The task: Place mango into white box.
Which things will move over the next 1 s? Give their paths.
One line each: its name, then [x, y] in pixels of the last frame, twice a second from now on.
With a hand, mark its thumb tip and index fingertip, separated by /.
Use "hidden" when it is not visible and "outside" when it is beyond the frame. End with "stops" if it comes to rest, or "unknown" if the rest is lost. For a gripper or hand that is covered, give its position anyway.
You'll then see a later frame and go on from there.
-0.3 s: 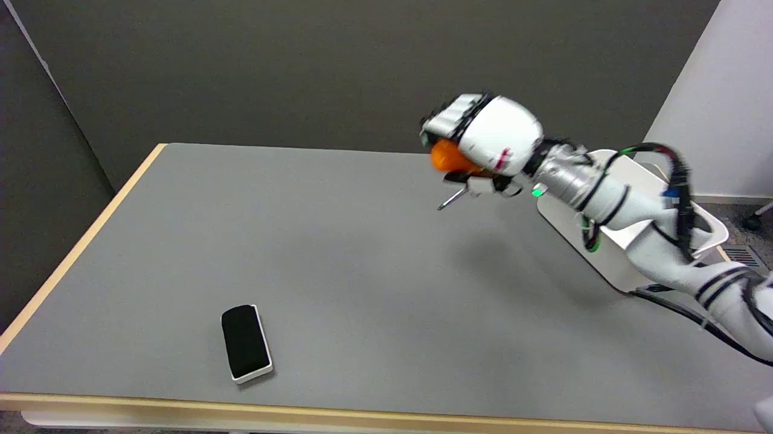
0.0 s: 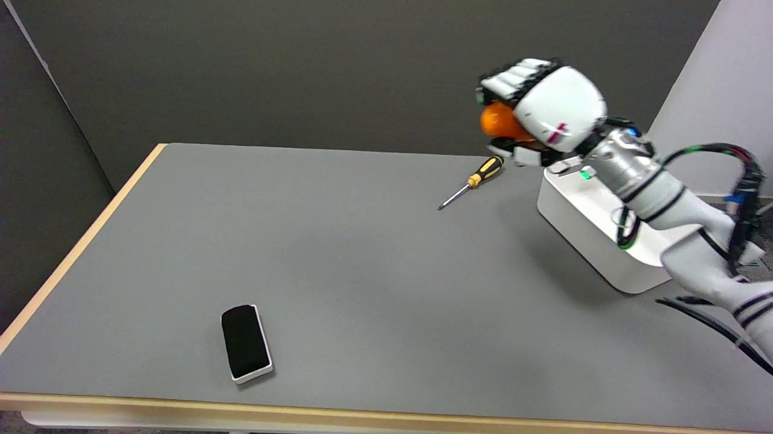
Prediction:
orange mango: [506, 122] [595, 146] [621, 181]
white five-fingered robot hand: [492, 143]/[482, 99] [576, 163]/[579, 123] [599, 197]/[608, 160]

